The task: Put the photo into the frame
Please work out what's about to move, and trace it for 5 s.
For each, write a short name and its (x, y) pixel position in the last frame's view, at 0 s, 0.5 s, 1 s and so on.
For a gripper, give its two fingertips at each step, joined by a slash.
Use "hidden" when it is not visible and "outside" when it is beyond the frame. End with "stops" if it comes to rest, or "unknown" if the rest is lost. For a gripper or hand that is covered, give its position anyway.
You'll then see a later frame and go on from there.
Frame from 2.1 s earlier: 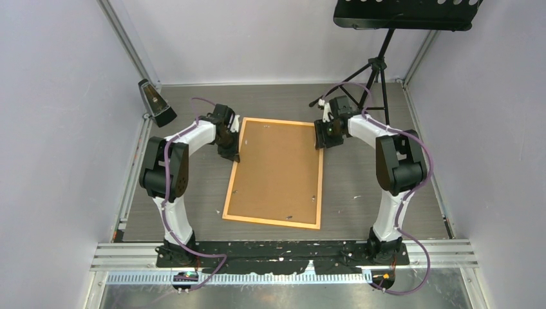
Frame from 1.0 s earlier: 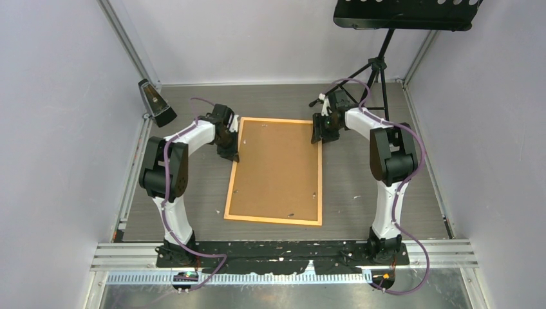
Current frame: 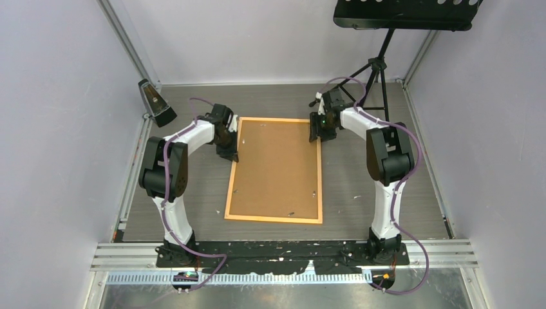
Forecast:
robot's right gripper: (310, 141)/(319, 141) (311, 141)/(320, 141) (314, 141)/(323, 140) (320, 140)/(327, 138) (316, 139)/(326, 136) (318, 147)/(328, 144) (320, 168)/(328, 165) (320, 165)/(322, 164) (313, 151)/(324, 148) (322, 172)/(335, 165) (321, 179)/(334, 173)

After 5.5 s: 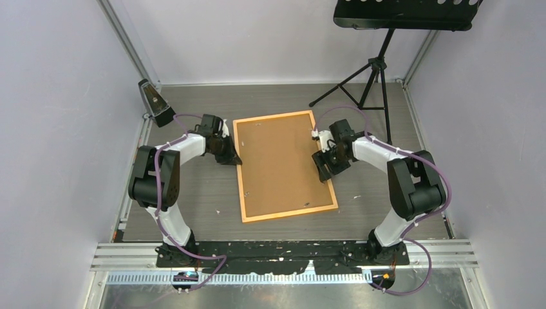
robot's left gripper: (240, 163)/(241, 163) (240, 163)/(241, 163) (240, 163)/(241, 163) (239, 163)/(240, 163) (238, 163)/(239, 163) (237, 164)/(238, 164) (233, 166)/(249, 165) (236, 184)/(253, 190) (242, 194)/(256, 203) stops
robot's right gripper: (321, 180)/(333, 173) (324, 179)/(330, 175) (325, 178)/(330, 174) (325, 179)/(330, 175) (326, 179)/(333, 171) (319, 162)/(329, 158) (321, 161)/(323, 160) (323, 160)/(326, 159) (326, 156)/(329, 155) stops

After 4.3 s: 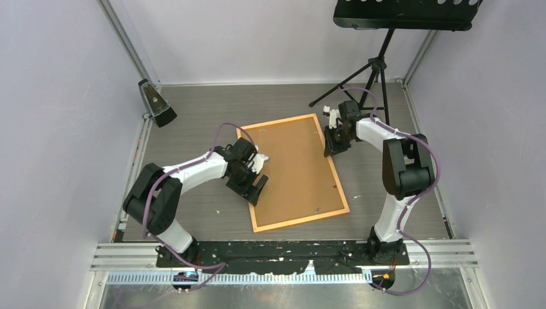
wooden picture frame: (288, 171) (288, 171) (289, 171) (289, 170) (290, 172) (290, 175) (291, 181) stops
robot's left gripper: (242, 194)/(256, 203) (245, 194)/(260, 204) (245, 194)/(259, 203) (247, 195)/(256, 201) (243, 187)/(261, 198) (234, 156)/(253, 157) (236, 157)/(253, 157) (235, 162)/(251, 163) (236, 160)/(252, 162) (239, 160)/(251, 162) (240, 161)/(246, 162)
robot's right gripper: (326, 155)/(329, 154) (326, 155)/(329, 154) (326, 155)/(329, 154) (327, 153)/(330, 152) (327, 154)/(330, 153) (327, 160)/(330, 159) (328, 167)/(331, 166) stops

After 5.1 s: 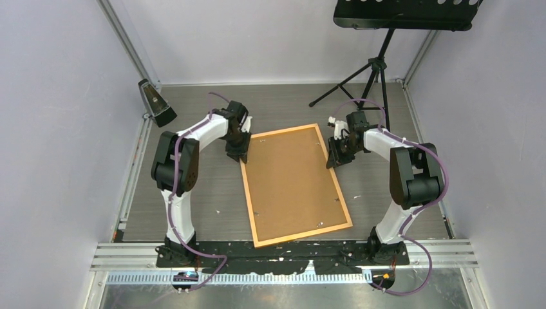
robot's left gripper: (241, 161)/(245, 162) (232, 159)/(249, 162) (228, 144)/(247, 152) (223, 163)/(241, 171) (228, 166)/(245, 173) (231, 167)/(247, 174) (232, 168)/(247, 175) (239, 171)/(245, 174) (238, 170)/(243, 172) (234, 173)/(242, 178) (210, 176)/(229, 180)
robot's right gripper: (328, 167)/(331, 166) (329, 166)/(332, 165) (320, 156)/(322, 154) (310, 146)/(311, 144) (311, 147)/(311, 144) (311, 148)/(312, 146) (311, 148)/(312, 146) (311, 148)/(312, 146) (311, 148)/(312, 146) (309, 148)/(310, 146) (281, 145)/(281, 142)

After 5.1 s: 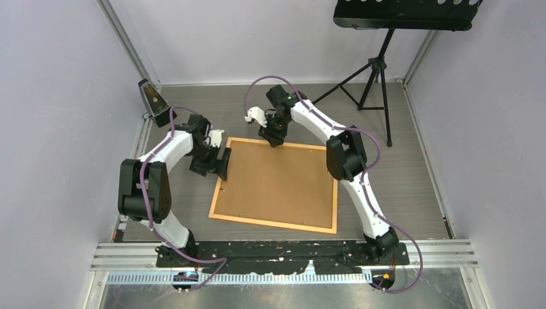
robot's left gripper: (207, 175)/(226, 179) (207, 173)/(226, 176) (207, 169)/(226, 173) (207, 169)/(226, 173) (207, 170)/(226, 173) (207, 170)/(226, 173) (206, 170)/(225, 173) (208, 169)/(227, 174) (205, 162)/(224, 171) stops
robot's right gripper: (273, 146)/(274, 137) (298, 142)/(310, 127) (325, 167)/(341, 160) (325, 167)/(341, 163) (326, 170)/(340, 166) (327, 172)/(338, 169) (331, 170)/(336, 168) (327, 167)/(341, 160) (312, 202)/(315, 184) (304, 229)/(302, 211) (294, 232)/(292, 216)

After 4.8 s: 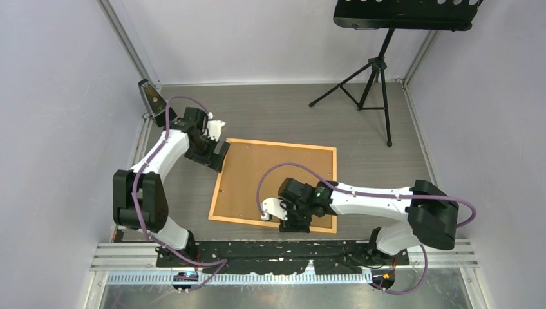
wooden picture frame: (276, 184) (276, 184) (276, 182) (276, 177) (274, 167) (273, 161) (273, 158) (272, 150) stops
robot's left gripper: (201, 162)/(221, 170) (200, 165)/(220, 173) (200, 165)/(220, 173) (198, 160)/(217, 173) (219, 161)/(230, 188) (231, 166)/(237, 194) (235, 160)/(237, 175) (236, 155)/(237, 161) (235, 154)/(235, 159) (234, 154)/(235, 159) (228, 152)/(229, 162)
robot's right gripper: (295, 230)/(293, 214) (293, 234)/(292, 220) (291, 226)/(291, 224) (288, 210)/(288, 207) (287, 198)/(288, 195) (287, 185)/(288, 182) (287, 180)/(288, 177) (287, 165)/(292, 150) (303, 166)/(309, 141) (302, 166)/(305, 140) (296, 154)/(296, 147)

